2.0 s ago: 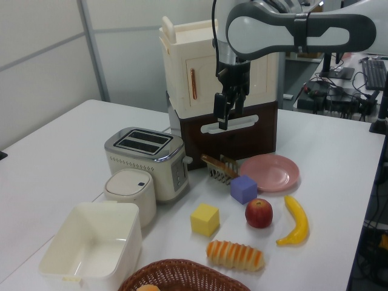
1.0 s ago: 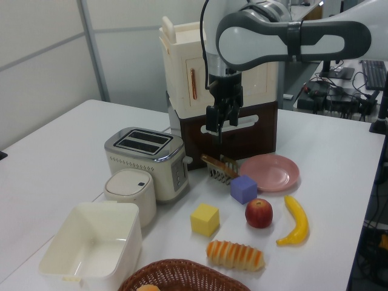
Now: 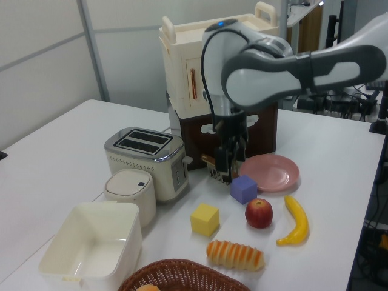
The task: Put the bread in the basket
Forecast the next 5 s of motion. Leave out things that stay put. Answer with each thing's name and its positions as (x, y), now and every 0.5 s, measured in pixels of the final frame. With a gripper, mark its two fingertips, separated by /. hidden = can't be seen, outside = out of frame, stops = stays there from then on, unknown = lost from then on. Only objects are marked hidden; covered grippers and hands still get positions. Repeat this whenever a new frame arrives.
gripper: (241, 162)/(229, 181) (243, 182)/(232, 203) (235, 208)/(224, 232) (233, 219)/(222, 242) (233, 226)/(223, 250) (227, 229)/(217, 253) (224, 227)/(213, 251) (226, 224)/(215, 248) (226, 226)/(216, 250) (226, 231)/(217, 255) (226, 232)/(217, 257)

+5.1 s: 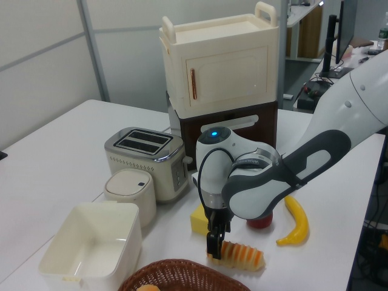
striped bread roll: (235, 255) (235, 255) (236, 255) (230, 248) (227, 229) (217, 224) (207, 237) (215, 269) (212, 285) (181, 289) (181, 289)
gripper: (226, 232)/(217, 257) (227, 233)/(218, 258) (227, 242)/(222, 260) (218, 239)/(216, 245) (217, 221)/(215, 226) (205, 211)/(203, 215) (194, 230)/(192, 235) (201, 261)/(200, 267) (203, 275)/(201, 287) (203, 259)/outside (218, 186)/(202, 214)

